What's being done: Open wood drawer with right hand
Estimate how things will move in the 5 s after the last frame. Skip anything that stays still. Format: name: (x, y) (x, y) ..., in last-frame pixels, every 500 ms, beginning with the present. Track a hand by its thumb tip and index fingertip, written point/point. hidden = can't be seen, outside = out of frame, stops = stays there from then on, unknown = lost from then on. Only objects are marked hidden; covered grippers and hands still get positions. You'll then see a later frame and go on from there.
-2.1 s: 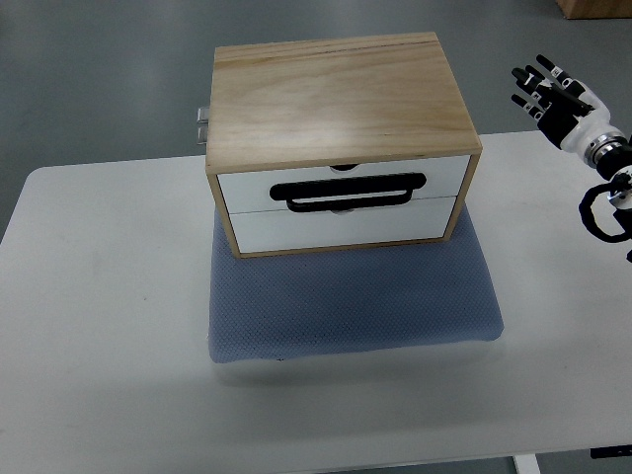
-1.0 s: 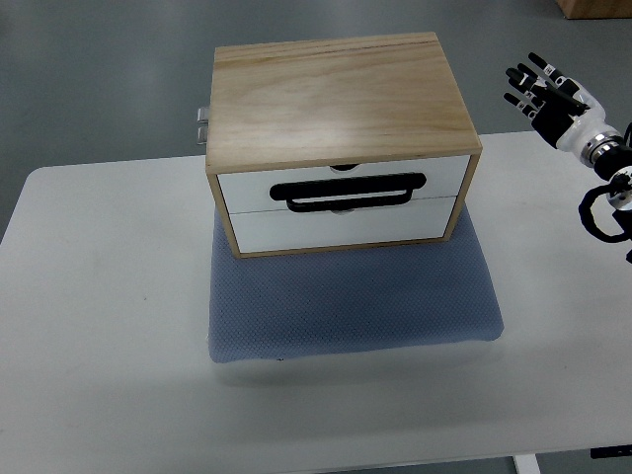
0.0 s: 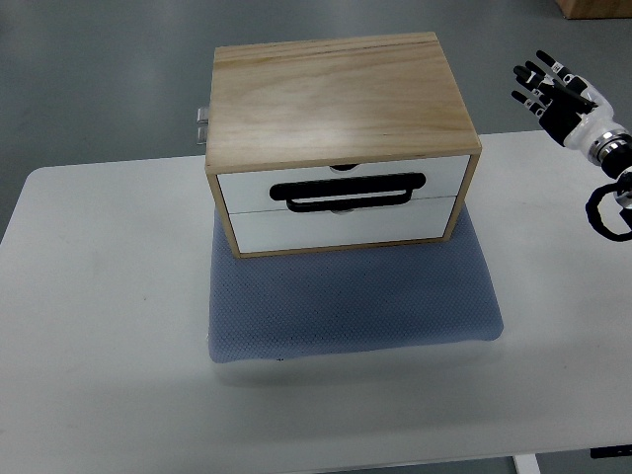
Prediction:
black and white robot hand: (516, 69)/(539, 53) outside outside outside outside outside (443, 124)/(364, 52) (425, 160)/(343, 97) (412, 204)/(336, 149) (386, 221)/(322, 166) (358, 221)/(303, 162)

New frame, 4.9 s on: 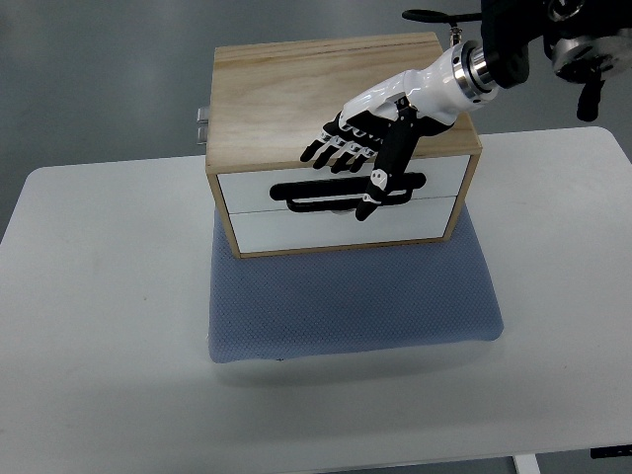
white-fronted wooden drawer with black handle: (345, 184) (345, 184) (345, 184) (345, 184) (345, 187) (348, 197) (350, 207) (352, 217) stops
black and white robot hand: (359, 218)/(303, 159) (352, 234)/(301, 176) (352, 237)/(307, 178) (357, 243)/(313, 184) (362, 250)/(316, 193) (374, 267)/(322, 210) (389, 289)/(329, 235) (406, 312)/(334, 261) (411, 306)/(336, 256) (404, 244)/(327, 185) (393, 170)/(315, 100)

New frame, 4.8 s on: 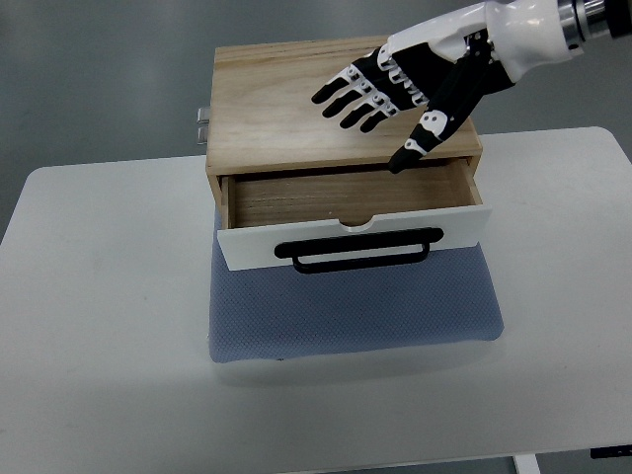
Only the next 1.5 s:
robot's right hand: (352, 132) outside outside outside

